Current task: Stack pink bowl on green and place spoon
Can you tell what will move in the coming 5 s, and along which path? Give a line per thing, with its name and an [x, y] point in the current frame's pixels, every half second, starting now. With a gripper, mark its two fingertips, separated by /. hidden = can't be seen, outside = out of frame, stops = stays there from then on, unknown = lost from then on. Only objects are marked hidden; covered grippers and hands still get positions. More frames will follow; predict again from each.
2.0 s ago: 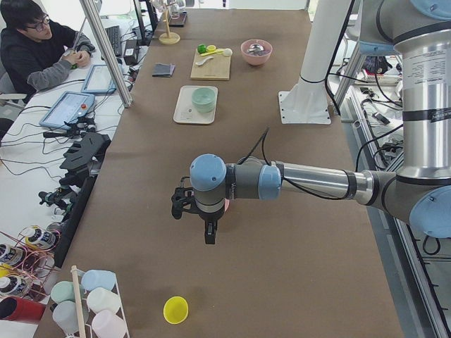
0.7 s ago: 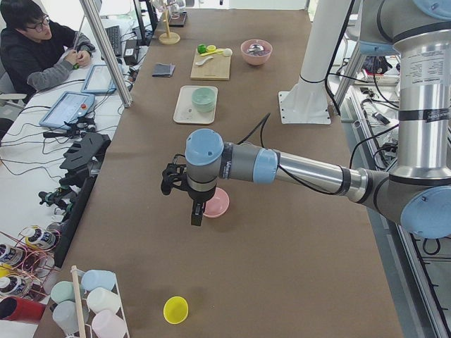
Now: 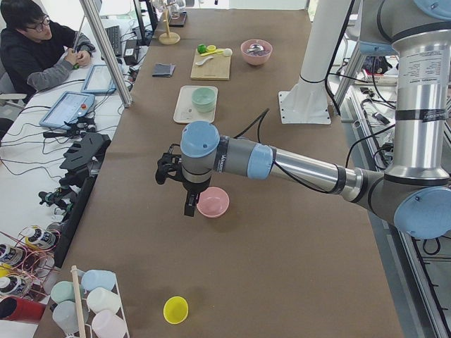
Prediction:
small pink bowl: [212, 202] [212, 202] [212, 202] [212, 202] [212, 202] hidden hidden hidden [195, 127] [202, 101] [205, 89]
robot's left gripper: [191, 211]/[198, 187] [181, 202]/[190, 178] [184, 214]/[192, 192] [189, 225]/[196, 204] [194, 227]/[202, 208] [202, 221]/[208, 209] [209, 212]/[209, 211] [206, 193]/[206, 192] [198, 145]/[198, 145] [204, 108]/[204, 108] [209, 98]/[209, 97]
robot's right gripper: [215, 6]/[214, 1] [214, 8]/[213, 2] [215, 16]/[214, 10] [216, 23]/[215, 16] stops

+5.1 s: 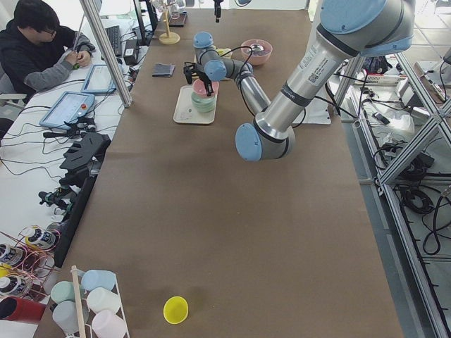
robot's left gripper: [209, 96]/[209, 96] [207, 97]/[206, 97] [204, 102]/[204, 101] [205, 103]/[205, 103] [207, 105]/[207, 104] [198, 109]/[198, 96] [178, 147]/[185, 130] [176, 211]/[187, 189] [180, 231]/[192, 208] stops
robot's right gripper: [216, 23]/[215, 17] [216, 24]/[215, 17] [216, 24]/[215, 17] [216, 24]/[215, 17] [216, 24]/[215, 17] [213, 25]/[211, 18] [209, 30]/[206, 24] [210, 41]/[203, 35] [209, 56]/[201, 50] [209, 60]/[202, 55] [208, 61]/[204, 58]

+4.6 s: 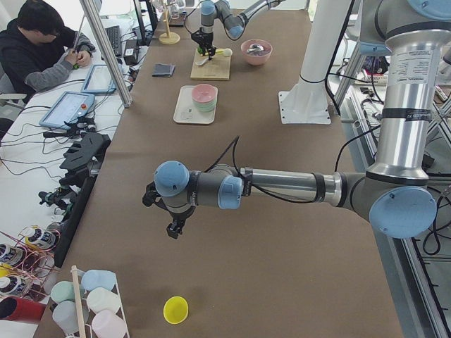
white spoon: [203, 61] [203, 61] [203, 61] [203, 61] [201, 60] [195, 56] [198, 65] [204, 76] [208, 86] [207, 87] [206, 89]
robot's right gripper: [209, 61]/[202, 56] [208, 61]/[204, 58] [208, 61]/[204, 59] [208, 62]/[205, 60] [205, 61]/[204, 59] [200, 57]/[199, 55] [206, 59]/[205, 58] [211, 79]/[211, 77] [215, 88]/[215, 86] [212, 90]/[212, 88] [211, 92]/[211, 90]

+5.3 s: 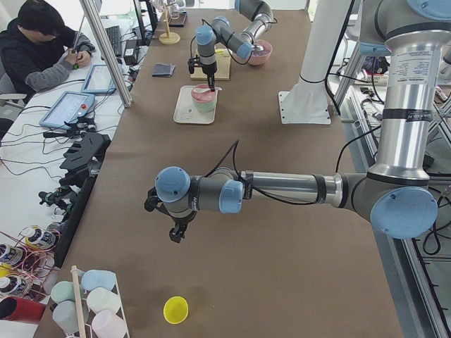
robot's left gripper: [182, 235]/[194, 212] [182, 235]/[194, 212] [188, 240]/[196, 215] [198, 241]/[203, 215] [201, 246]/[205, 220] [201, 242]/[207, 217] [203, 242]/[209, 217] [212, 244]/[219, 218] stops
robot's right gripper: [211, 92]/[211, 90] [209, 93]/[209, 83] [192, 74]/[192, 64] [183, 46]/[185, 36] [190, 19]/[190, 12] [207, 10]/[207, 3] [224, 12]/[224, 7] stops

